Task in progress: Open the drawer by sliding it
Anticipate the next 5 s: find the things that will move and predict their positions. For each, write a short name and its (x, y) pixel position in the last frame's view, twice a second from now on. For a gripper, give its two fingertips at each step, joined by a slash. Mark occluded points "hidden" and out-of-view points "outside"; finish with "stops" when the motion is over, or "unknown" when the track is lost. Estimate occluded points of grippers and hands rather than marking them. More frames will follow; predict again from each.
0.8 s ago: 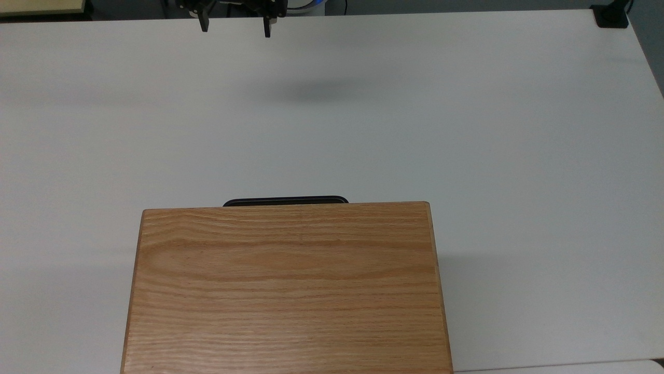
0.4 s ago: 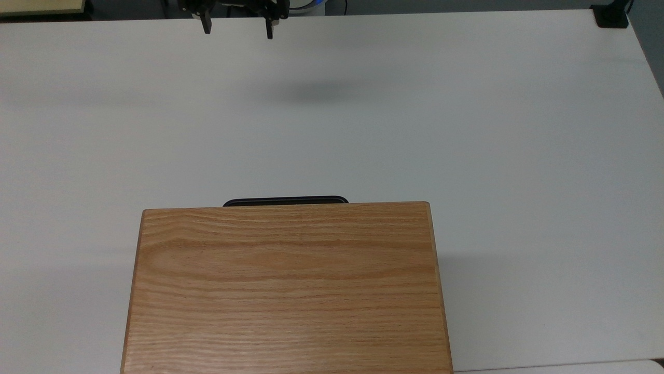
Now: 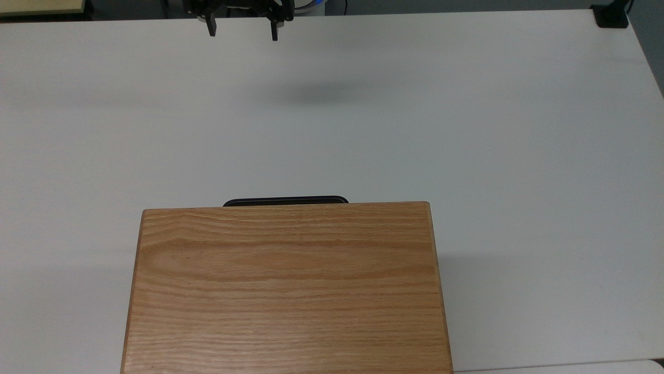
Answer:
wooden drawer with black handle: (289, 290) (289, 290) (289, 290) (289, 290) (289, 290) (289, 290) (289, 288) (287, 241) (286, 184) (286, 161) (286, 145)
gripper: (218, 34)/(274, 37) (227, 46)/(281, 54) (232, 65)/(279, 81) (253, 117)/(265, 143) (285, 171)/(285, 193) (283, 204)/(283, 213) (282, 207)/(282, 211) (280, 161)/(280, 165) (281, 105)/(282, 108) (283, 72)/(284, 76) (288, 54)/(298, 64)

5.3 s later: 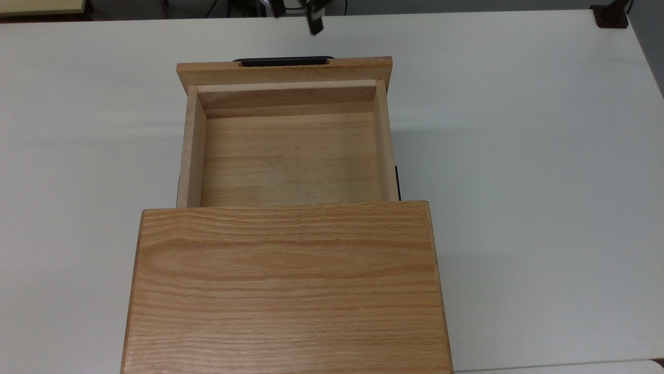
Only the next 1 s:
gripper: (282, 14)/(318, 28) outside (200, 7)/(258, 8)

